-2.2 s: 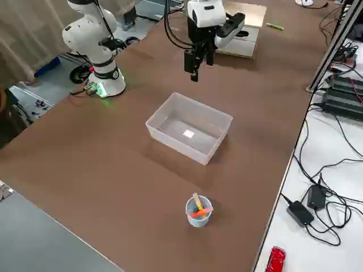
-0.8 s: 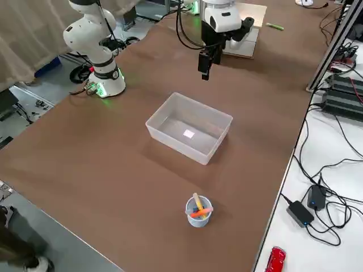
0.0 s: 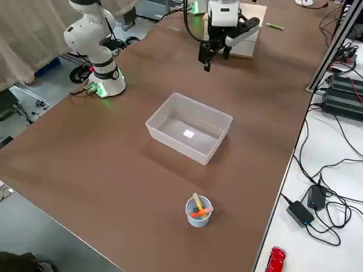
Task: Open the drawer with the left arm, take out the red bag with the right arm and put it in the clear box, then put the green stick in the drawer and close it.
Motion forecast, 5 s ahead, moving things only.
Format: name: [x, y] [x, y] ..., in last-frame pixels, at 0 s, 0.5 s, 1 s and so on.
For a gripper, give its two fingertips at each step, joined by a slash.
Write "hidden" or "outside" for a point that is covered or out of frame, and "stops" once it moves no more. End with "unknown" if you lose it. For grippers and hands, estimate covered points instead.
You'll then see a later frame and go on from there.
white wooden drawer with black handle: [234, 25] [234, 25] [234, 25] [234, 25] [234, 25] [234, 25] [234, 25] [233, 27] [232, 30] [230, 32] [229, 34]
robot's left gripper: outside [240, 19]/[243, 13] [233, 32]/[237, 25] [228, 36]/[232, 28] [226, 39]/[230, 29] [225, 41]/[229, 31] [226, 42]/[230, 33] [224, 45]/[228, 37] [222, 47]/[227, 39] [220, 48]/[225, 42] [219, 49]/[224, 43]
robot's right gripper: [208, 69]/[225, 58] [211, 64]/[230, 54] [209, 65]/[229, 56] [212, 59]/[234, 54] [212, 60]/[236, 59] stops

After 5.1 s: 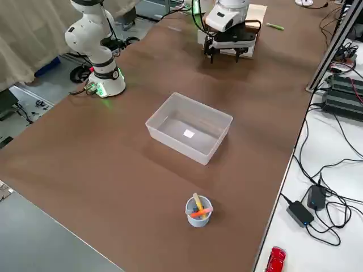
robot's left gripper: [219, 49]/[224, 43] [219, 49]/[224, 43] [219, 49]/[224, 43] [219, 48]/[223, 42] [217, 46]/[222, 39] [220, 47]/[224, 41] [223, 48]/[225, 44] [221, 48]/[223, 45] [217, 44]/[219, 42] [232, 19]/[234, 14] outside
robot's right gripper: [212, 61]/[235, 60] [212, 61]/[235, 60] [212, 61]/[235, 60] [212, 61]/[235, 60] [212, 61]/[235, 60] [212, 61]/[235, 60] [212, 61]/[235, 60] [212, 61]/[235, 60] [212, 61]/[235, 60] [218, 53]/[240, 53] [232, 33]/[252, 35]

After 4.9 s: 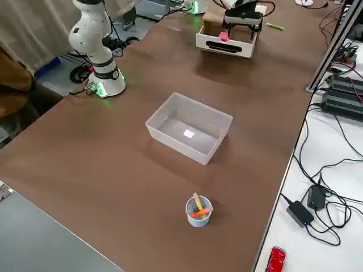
red cube-shaped bag: [225, 38] [225, 38] [225, 38] [225, 38] [225, 38] [225, 37] [225, 47] [225, 60] [225, 73] [212, 98] [197, 125]
green stick: [275, 27] [275, 27] [275, 27] [275, 27] [275, 27] [275, 27] [276, 21] [278, 14] [280, 7] [273, 4] [263, 4]
robot's left gripper: outside outside outside outside outside [283, 15]/[286, 11] [279, 25]/[281, 21] [279, 25]/[279, 24] [285, 9]/[286, 8] outside [268, 1]/[268, 0]
robot's right gripper: [230, 36]/[250, 38] [230, 25]/[247, 28] [223, 25]/[239, 28] [218, 33]/[233, 36] [216, 36]/[230, 39] [220, 39]/[229, 41] [221, 37]/[230, 39] [223, 16]/[234, 17] [221, 63]/[233, 61] [200, 109]/[210, 103] [188, 131]/[196, 124]

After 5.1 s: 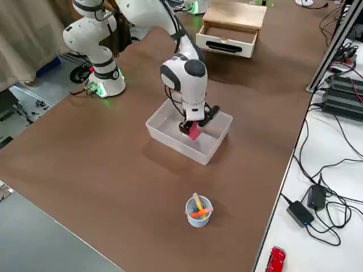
white wooden drawer with black handle: [228, 38] [228, 38] [228, 38] [228, 38] [228, 38] [228, 38] [228, 38] [230, 34] [232, 28] [233, 26] [234, 25]
green stick: [261, 3] [241, 17] [228, 25] hidden hidden hidden hidden hidden hidden hidden hidden
robot's left gripper: [264, 3]/[264, 2] [237, 18]/[238, 17] [230, 26]/[231, 24] [245, 16]/[247, 10] outside outside outside outside outside outside outside
robot's right gripper: [187, 132]/[195, 124] [188, 133]/[198, 122] [205, 114]/[217, 103] [220, 82]/[234, 77] [224, 67]/[227, 67] [222, 65]/[222, 65] [221, 57]/[221, 57] [220, 49]/[220, 49] [222, 38]/[222, 38] [223, 35]/[223, 35] [224, 36]/[224, 36]

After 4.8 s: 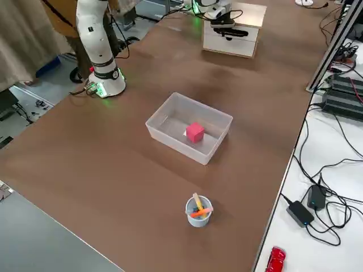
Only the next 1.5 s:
robot's right gripper: [223, 36]/[223, 36] [229, 47]/[229, 47] [215, 82]/[223, 78] [206, 81]/[221, 67]

